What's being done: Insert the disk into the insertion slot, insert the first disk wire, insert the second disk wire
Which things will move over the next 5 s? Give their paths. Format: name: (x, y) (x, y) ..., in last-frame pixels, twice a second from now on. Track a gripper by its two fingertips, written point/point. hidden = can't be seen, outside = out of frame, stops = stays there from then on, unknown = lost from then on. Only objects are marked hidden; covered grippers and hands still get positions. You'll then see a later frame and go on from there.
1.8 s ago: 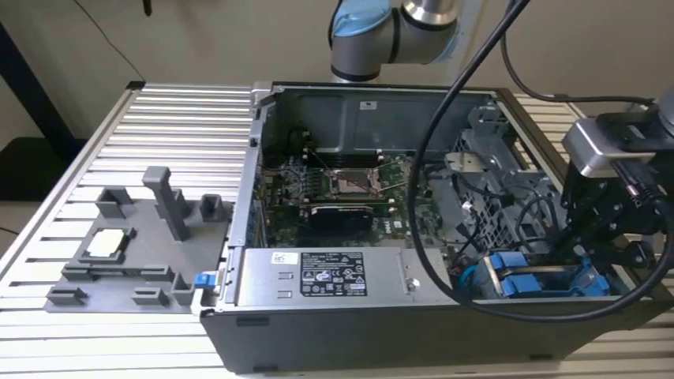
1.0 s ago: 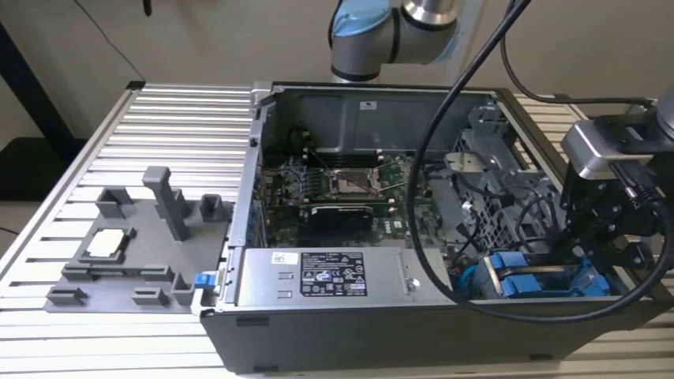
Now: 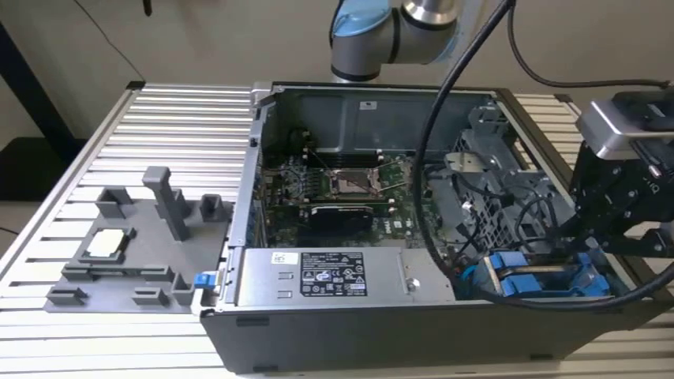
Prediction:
gripper: (568, 231)/(575, 245) (578, 220)/(586, 233) (587, 210)/(596, 224) (587, 210)/(596, 224) (587, 209)/(596, 223) (581, 201)/(589, 214) (573, 191)/(581, 203) (567, 183)/(575, 195) (560, 182)/(567, 194) (547, 183)/(554, 195) (531, 183)/(537, 195)

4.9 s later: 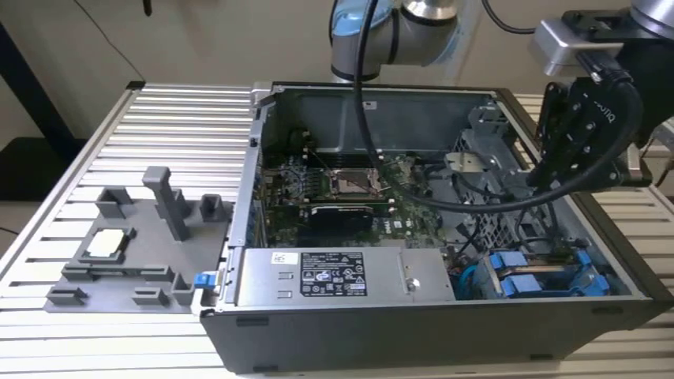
gripper: (534, 183)/(541, 195) (517, 184)/(523, 196) (504, 184)/(509, 196) (506, 186)/(512, 197) (504, 186)/(510, 198) (503, 189)/(510, 200) (503, 191)/(510, 202) (500, 190)/(506, 201) stops

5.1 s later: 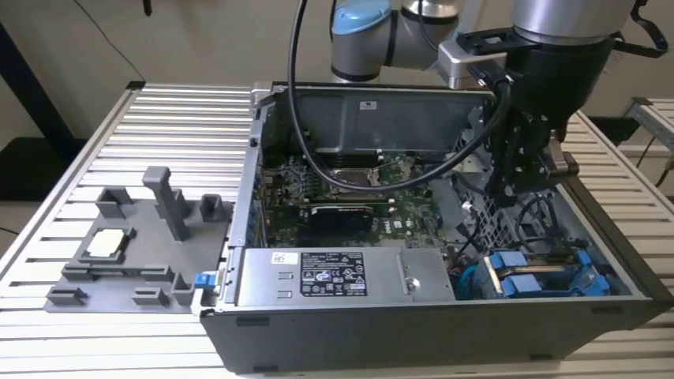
black disk cable: (476, 189) (476, 189) (478, 189) (480, 187) (483, 190) (487, 193) (490, 196) (494, 198) (498, 201) stops
gripper: (497, 193)/(503, 203) (497, 194)/(504, 204) (499, 197)/(503, 202) (500, 198)/(502, 202) (500, 199)/(503, 202) (507, 206)/(509, 210) (515, 215)/(518, 219) (523, 224)/(526, 228) (531, 232)/(534, 236) (531, 232)/(534, 237) (525, 222)/(528, 227)

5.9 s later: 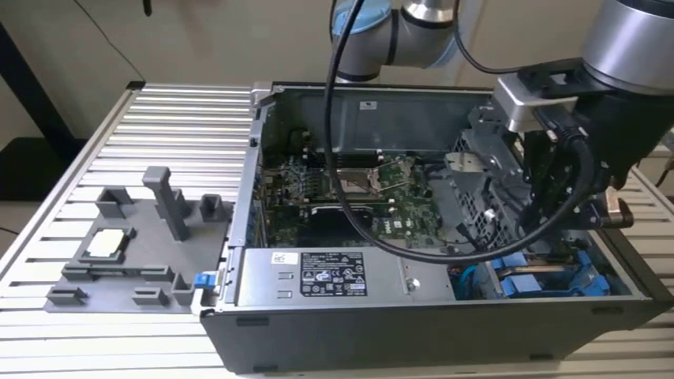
gripper: (533, 225)/(535, 229) (538, 227)/(541, 231) (541, 231)/(544, 236) (543, 238)/(546, 243) (542, 238)/(545, 243) (540, 235)/(543, 239) (541, 235)/(543, 240) (542, 239)/(545, 244) stops

